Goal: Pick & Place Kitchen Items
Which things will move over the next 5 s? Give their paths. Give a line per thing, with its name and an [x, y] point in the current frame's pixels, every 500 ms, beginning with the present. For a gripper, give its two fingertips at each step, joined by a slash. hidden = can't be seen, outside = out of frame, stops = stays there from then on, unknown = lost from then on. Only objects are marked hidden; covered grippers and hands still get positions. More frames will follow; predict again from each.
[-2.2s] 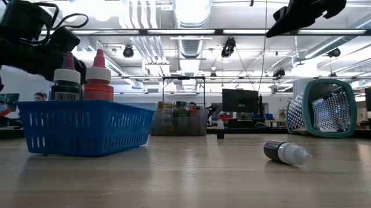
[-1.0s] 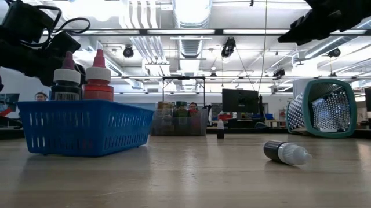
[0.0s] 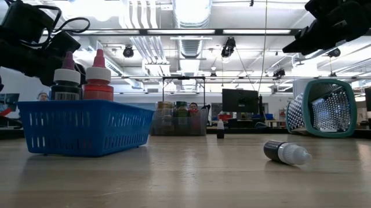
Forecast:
robot's left gripper: [105, 87]/[103, 88] [105, 87]/[103, 88] [107, 83]/[103, 82] [111, 70]/[103, 65] [130, 67]/[124, 65] [136, 68]/[131, 66] [164, 69]/[163, 68] [203, 88]/[208, 88] [207, 107]/[215, 107] [211, 116]/[219, 117] [214, 119]/[222, 119]

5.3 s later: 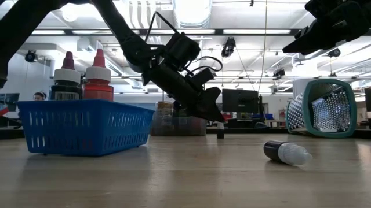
small dark dropper bottle with white cap: [220, 129] [220, 129] [220, 129] [220, 129] [220, 129] [220, 129] [220, 124] [208, 106] [172, 78] [129, 57] [110, 56]
robot's left gripper: [214, 118]/[222, 119] [216, 119]/[224, 119] [215, 130]/[223, 131] [218, 125]/[226, 126] [218, 125]/[225, 126] [220, 126]/[223, 127] [221, 124]/[224, 125] [217, 107]/[219, 106] [173, 74]/[172, 72] [132, 57]/[129, 54] [117, 58]/[112, 55]

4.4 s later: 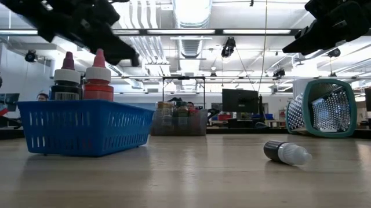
small dark dropper bottle with white cap: [133, 57] [112, 57] [105, 49] [105, 58] [109, 75] [109, 87] hidden [122, 94] [132, 107] hidden hidden
robot's left gripper: [138, 56]/[136, 53] [119, 58]/[114, 55] [110, 49]/[102, 47] [110, 59]/[101, 56] [115, 79]/[106, 78] [112, 95]/[104, 93] [109, 104]/[101, 103] [132, 89]/[128, 89] [138, 107]/[137, 107] [135, 127]/[134, 127] [137, 130]/[136, 130]

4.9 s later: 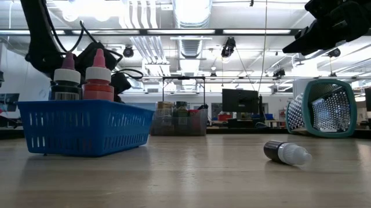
robot's left gripper: [138, 131]/[137, 131] [137, 129]/[135, 129] [133, 102]/[128, 100] [137, 109]/[131, 108] [136, 121]/[130, 121] [136, 127]/[131, 127] [137, 126]/[131, 126] [136, 126]/[133, 126] [135, 126]/[132, 126] [139, 118]/[136, 118] [139, 90]/[137, 89]

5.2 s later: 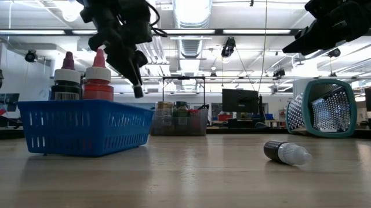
small dark dropper bottle with white cap: [137, 87] [132, 87] [115, 87] [111, 76] hidden hidden hidden hidden hidden hidden hidden
robot's left gripper: [139, 85]/[136, 84] [134, 84]/[131, 83] [118, 84]/[114, 82] [111, 74]/[106, 72] [110, 74]/[105, 72] [106, 91]/[101, 89] [104, 107]/[99, 106] [104, 124]/[99, 124] [107, 122]/[100, 122] [104, 113]/[93, 113] [121, 80]/[111, 78]

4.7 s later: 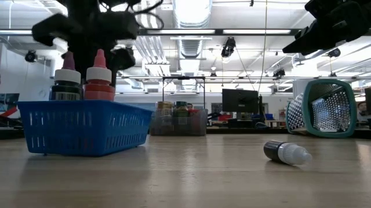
robot's left gripper: [110, 96]/[99, 95] [142, 63]/[134, 61] [151, 45]/[148, 43] [134, 37]/[130, 33] [121, 28]/[118, 25] [120, 26]/[116, 22] [120, 29]/[117, 25] stops
robot's right gripper: [283, 51]/[283, 51] [283, 51]/[283, 51] [283, 51]/[283, 51] [275, 38]/[275, 38] [256, 22]/[256, 22] [241, 40]/[241, 40] [221, 29]/[221, 29] [214, 24]/[215, 28] [211, 14]/[212, 24] [204, 9]/[205, 20] [206, 18]/[212, 26]

